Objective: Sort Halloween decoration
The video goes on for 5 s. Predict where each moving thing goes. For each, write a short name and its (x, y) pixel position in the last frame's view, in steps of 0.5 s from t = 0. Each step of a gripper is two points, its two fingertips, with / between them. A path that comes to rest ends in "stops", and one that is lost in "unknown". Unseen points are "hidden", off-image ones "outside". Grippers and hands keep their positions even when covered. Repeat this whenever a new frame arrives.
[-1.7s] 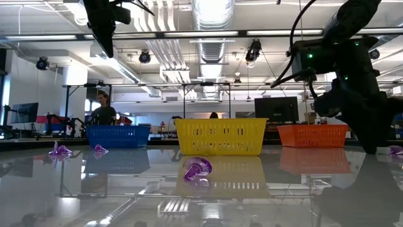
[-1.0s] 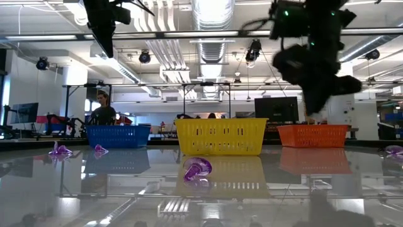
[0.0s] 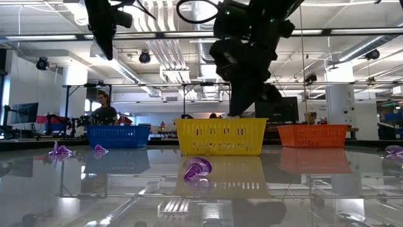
robot's left gripper: (110, 60)/(110, 60) (107, 66)/(106, 65) (102, 65)/(102, 64) (96, 57)/(96, 52) (90, 44)/(88, 36) (81, 32)/(77, 19) (52, 45)/(48, 30) (10, 68)/outside outside outside outside
robot's right gripper: (235, 115)/(235, 116) (237, 122)/(238, 122) (232, 103)/(232, 104) (219, 74)/(219, 74) (230, 69)/(231, 69) (254, 74)/(254, 74) (267, 56)/(267, 56) (270, 46)/(270, 47) (270, 47)/(270, 47) (271, 47)/(271, 47) (274, 47)/(274, 48)

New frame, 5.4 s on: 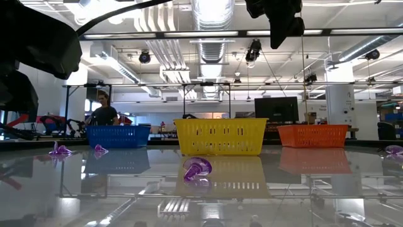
small white decoration: hidden (81, 75) (102, 77) (139, 80) (175, 83) hidden hidden hidden hidden hidden hidden
robot's left gripper: outside outside (154, 83)/(154, 83) (178, 86)/(178, 86) (187, 83)/(186, 82) (194, 79)/(192, 75) (181, 72)/(179, 68) (145, 59)/(143, 56) (124, 40)/(122, 36) (118, 43)/(115, 40) (118, 43)/(115, 40)
robot's right gripper: (274, 48)/(274, 48) (274, 48)/(274, 48) (274, 48)/(274, 48) (272, 48)/(272, 49) (265, 48)/(265, 49) (262, 48)/(262, 49) (253, 46)/(253, 46) (247, 44)/(247, 44) (246, 45)/(247, 46) (243, 42)/(250, 49) (242, 41)/(249, 48)

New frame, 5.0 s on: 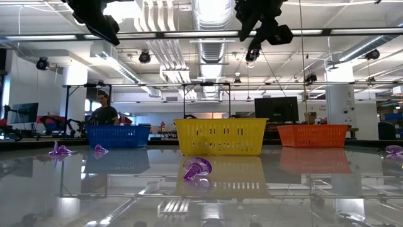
robot's left gripper: (118, 43)/(115, 40) (118, 43)/(115, 40) (118, 43)/(115, 40) (114, 46)/(111, 42) (108, 49)/(105, 46) stops
robot's right gripper: (242, 41)/(249, 48) (232, 37)/(237, 45) (213, 55)/(219, 62) (278, 81)/(283, 82) (328, 94)/(334, 92) (361, 111)/(372, 109) (380, 131)/(393, 129) (396, 146)/outside (399, 154)/outside (398, 157)/outside (392, 156)/outside

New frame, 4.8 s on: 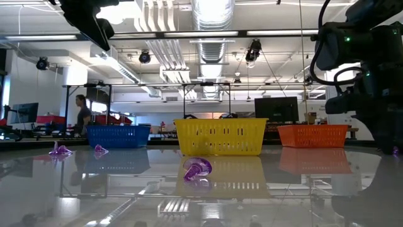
translucent purple toy: (394, 151) (390, 151) (363, 138) (337, 125) (320, 121) (310, 113) (312, 115) (311, 115) hidden hidden hidden
robot's left gripper: (108, 49)/(105, 46) (108, 49)/(105, 46) (108, 49)/(105, 46) (104, 51)/(101, 48) (98, 55)/(95, 51) (92, 66)/(89, 64) (94, 67)/(92, 66) (95, 67)/(94, 66) (101, 66)/(100, 65) (104, 73)/(104, 73) (107, 88)/(104, 86)
robot's right gripper: (397, 156)/outside (390, 156)/(401, 155) (395, 154)/(396, 154) (339, 125)/(340, 125) (321, 120)/(322, 120) (309, 112)/(310, 112) (314, 116)/(314, 116) (311, 115)/(312, 115) (307, 114)/(314, 115) (288, 95)/(294, 97) (287, 90)/(293, 93)

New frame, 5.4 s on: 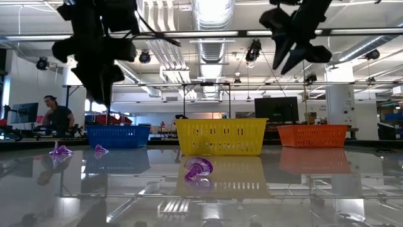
translucent purple toy: (101, 149) (101, 149) (102, 149) (106, 149) (108, 149) (110, 148) (129, 124) (171, 80) (199, 67) (212, 64) (213, 63)
robot's left gripper: (108, 105)/(103, 103) (104, 123)/(98, 122) (104, 145)/(99, 145) (104, 151)/(99, 151) (107, 151)/(103, 152) (106, 151)/(106, 151) (121, 131)/(121, 131) (170, 82)/(170, 82) (197, 71)/(197, 71) (210, 67)/(210, 67) (210, 67)/(210, 67)
robot's right gripper: (275, 70)/(282, 74) (268, 54)/(274, 59) (269, 52)/(275, 57) (269, 52)/(275, 57) (269, 52)/(275, 57) (271, 55)/(277, 61) (271, 56)/(277, 61) (268, 54)/(274, 60) (251, 44)/(255, 50) (235, 50)/(237, 54) (222, 63)/(225, 65)

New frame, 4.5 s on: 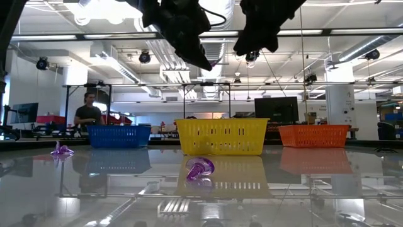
translucent purple toy: (212, 64) (213, 63) (213, 63) (213, 62) (214, 62) (215, 63) (230, 65) (260, 83) (291, 101) (315, 116) hidden
robot's left gripper: (210, 67)/(210, 67) (210, 67)/(210, 67) (211, 67)/(211, 67) (213, 64)/(213, 64) (213, 64)/(213, 64) (212, 65)/(212, 65) (211, 67)/(211, 67) (207, 72)/(207, 72) (200, 79)/(200, 79) (194, 83)/(194, 83) (194, 83)/(194, 83)
robot's right gripper: (235, 50)/(237, 54) (222, 63)/(225, 65) (217, 57)/(219, 60) (215, 60)/(217, 62) (214, 64)/(215, 65) (215, 64)/(215, 65) (228, 65)/(229, 65) (281, 79)/(282, 79) (313, 105)/(314, 105) (316, 116)/(316, 116) (313, 118)/(317, 117)

